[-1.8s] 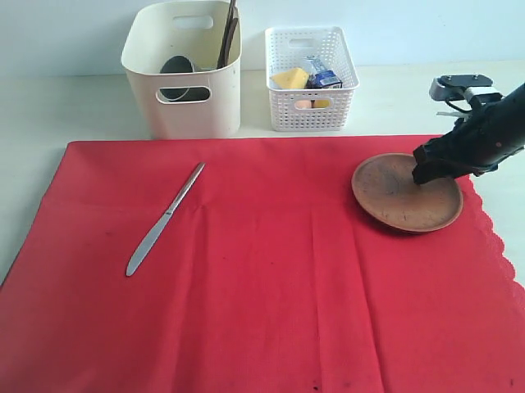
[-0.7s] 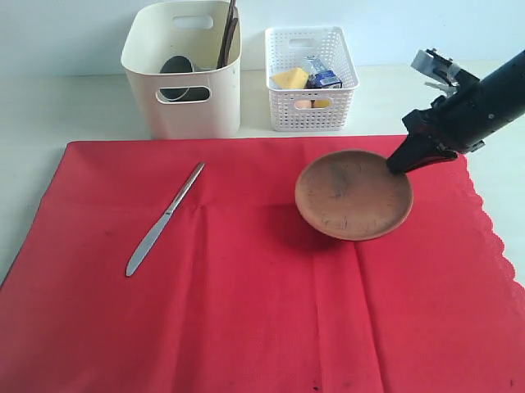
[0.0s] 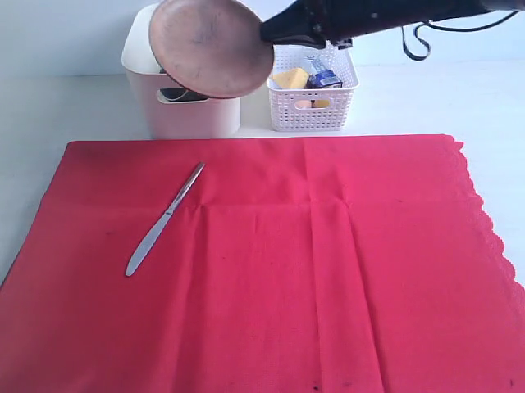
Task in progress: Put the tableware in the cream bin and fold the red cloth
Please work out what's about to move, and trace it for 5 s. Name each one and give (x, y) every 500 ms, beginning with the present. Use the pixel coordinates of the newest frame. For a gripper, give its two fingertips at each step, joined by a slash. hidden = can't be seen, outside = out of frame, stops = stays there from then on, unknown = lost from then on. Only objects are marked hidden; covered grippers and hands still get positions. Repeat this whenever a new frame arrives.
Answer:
brown round plate: (211, 47) (187, 7) (185, 71) stops
silver table knife: (164, 220) (164, 220) (164, 220) (164, 220) (164, 220) (164, 220) (164, 220) (164, 220) (164, 220) (169, 231) (173, 237)
right gripper: (263, 37)/(261, 29) (237, 10)/(234, 3) (244, 20)/(218, 2) (256, 18)/(244, 4) (238, 66)/(233, 56) (203, 171)/(189, 158) (200, 225)/(176, 205) (186, 235)/(164, 219) (181, 240)/(164, 233) (189, 246)/(172, 235) (194, 243)/(177, 233)

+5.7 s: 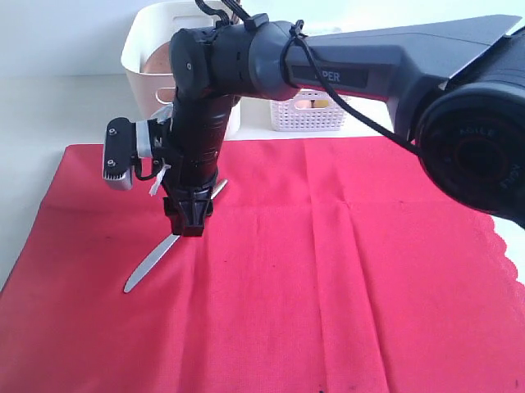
silver table knife: (173, 237) (174, 238) (181, 241) (180, 231) (186, 240) (187, 231) (185, 223) (190, 165) (240, 88) (302, 21) (337, 25)
right gripper: (193, 235)/(177, 233) (197, 250)/(182, 246) (205, 254)/(188, 246) (205, 243)/(188, 236) (202, 255)/(191, 245) (197, 250)/(193, 241) (198, 243)/(195, 234) (202, 184)/(200, 175) (233, 93)/(228, 84) (281, 14)/(274, 4) (320, 18)/(315, 9)

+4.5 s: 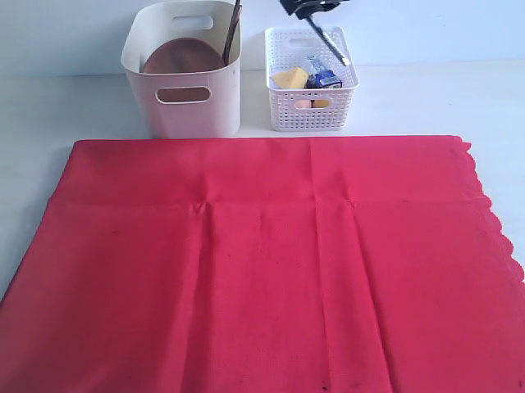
brown round plate: (185, 71) (185, 71) (185, 71) (185, 71) (185, 71) (185, 71) (185, 71) (185, 71) (186, 79) stops
silver table knife: (311, 21) (333, 24) (287, 9) (263, 7) (261, 8) (274, 11) (175, 7) (186, 39) (184, 62) (169, 75) (169, 75)
right gripper: (291, 13)/(284, 3) (318, 17)/(313, 8) (293, 7)/(288, 0) outside outside (269, 2)/(266, 0) (190, 17)/(184, 4) (171, 49)/(166, 12) (167, 43)/(166, 20) outside outside

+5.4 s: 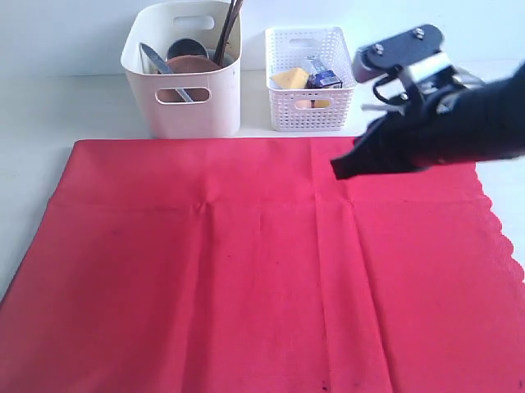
red scalloped cloth: (266, 273) (266, 273) (266, 273) (266, 273) (266, 273) (266, 273) (266, 273) (266, 273) (266, 271) (246, 271) (230, 266)
left gripper: outside outside outside outside outside outside outside (64, 248)/(77, 233) (86, 244)/(84, 231) (60, 241)/(59, 235) (66, 204)/(55, 188)
right gripper: (336, 174)/(333, 163) (417, 273)/(424, 205) (441, 283)/(444, 200) (444, 281)/(447, 196) (443, 280)/(447, 202) (432, 275)/(439, 219) (408, 244)/(421, 208) (387, 245)/(407, 216) (382, 244)/(402, 215) (381, 243)/(402, 214) (294, 267)/(299, 251)

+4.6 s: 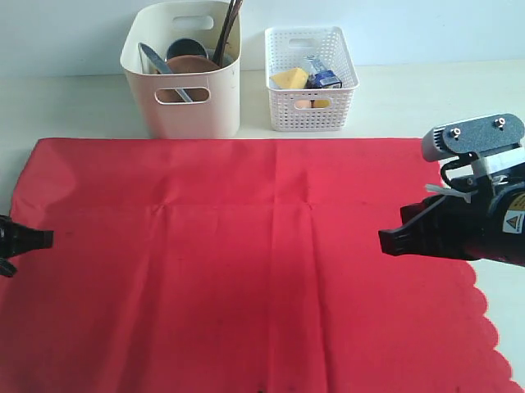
red scalloped cloth: (241, 271) (227, 264) (238, 266) (261, 272) (340, 277) (339, 275) (339, 275) (339, 275) (339, 275) (341, 274) (344, 272)
left gripper: (52, 240)/(52, 236) (69, 196)/(56, 176) (147, 187)/(144, 143) (231, 212)/(220, 164) (461, 271)/(447, 242) (418, 271)/(436, 250) (297, 229)/(292, 219) (375, 214)/(372, 207) (358, 189)/(354, 183) (353, 261)/(353, 253) (370, 210)/(368, 204)
right gripper: (381, 243)/(402, 214) (272, 272)/(273, 260) (244, 281)/(241, 272) (324, 205)/(339, 163) (496, 221)/(488, 150) (496, 221)/(488, 150) (500, 218)/(495, 142) stops

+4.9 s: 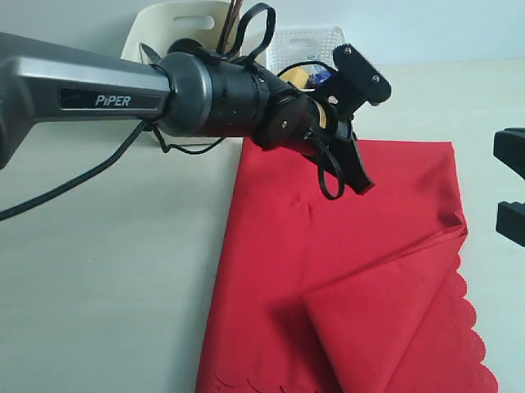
red scalloped cloth: (344, 272) (344, 272) (350, 271) (350, 271) (350, 271) (351, 271) (366, 269) (414, 263) (450, 255) stops
left gripper: (367, 189)/(363, 183) (394, 342)/(400, 341) (434, 391)/(441, 385) (300, 361)/(314, 261) (134, 279)/(164, 184) (114, 263)/(137, 174) (114, 264)/(138, 175) (114, 267)/(137, 179) stops
right gripper: (499, 218)/(495, 142) (499, 218)/(495, 142) (498, 218)/(495, 143) (475, 213)/(474, 148) (338, 228)/(336, 219) (318, 257)/(314, 248) (334, 261)/(330, 252) (388, 254)/(384, 245) (443, 226)/(440, 216) (429, 223)/(427, 213) (418, 219)/(415, 210)

